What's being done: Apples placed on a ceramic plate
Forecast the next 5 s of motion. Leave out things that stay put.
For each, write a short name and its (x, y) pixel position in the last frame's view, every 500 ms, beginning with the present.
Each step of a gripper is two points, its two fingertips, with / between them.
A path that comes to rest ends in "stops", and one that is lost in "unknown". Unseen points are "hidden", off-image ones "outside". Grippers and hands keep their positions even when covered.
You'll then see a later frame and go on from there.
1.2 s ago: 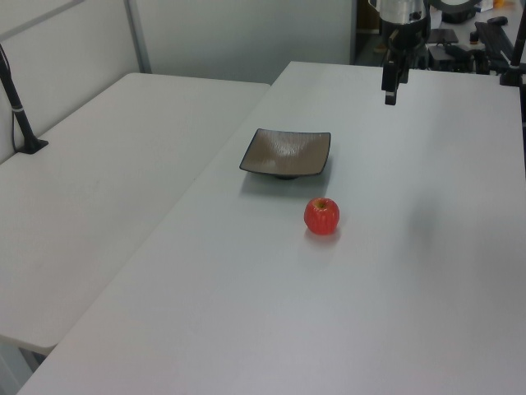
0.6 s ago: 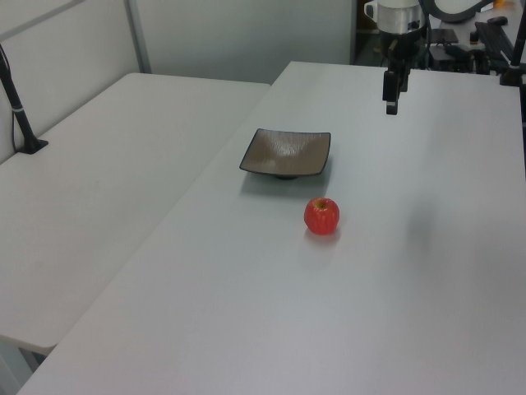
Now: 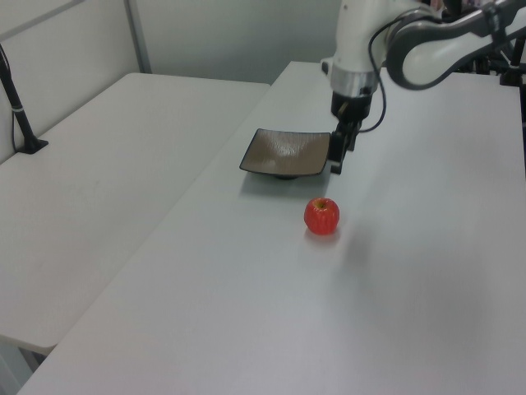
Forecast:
red apple: (321, 216) (321, 216) (322, 215) (313, 202) (299, 156) (293, 130) (293, 143) (291, 150) (292, 152) stops
black robot gripper: (335, 173)/(349, 150) (318, 214)/(331, 188) (313, 225)/(325, 204) (303, 211)/(316, 191) (289, 163)/(305, 146) (282, 135)/(299, 121) (282, 147)/(299, 133) (281, 154)/(303, 138) (283, 151)/(305, 134) (311, 139)/(330, 119) (347, 124)/(361, 101)

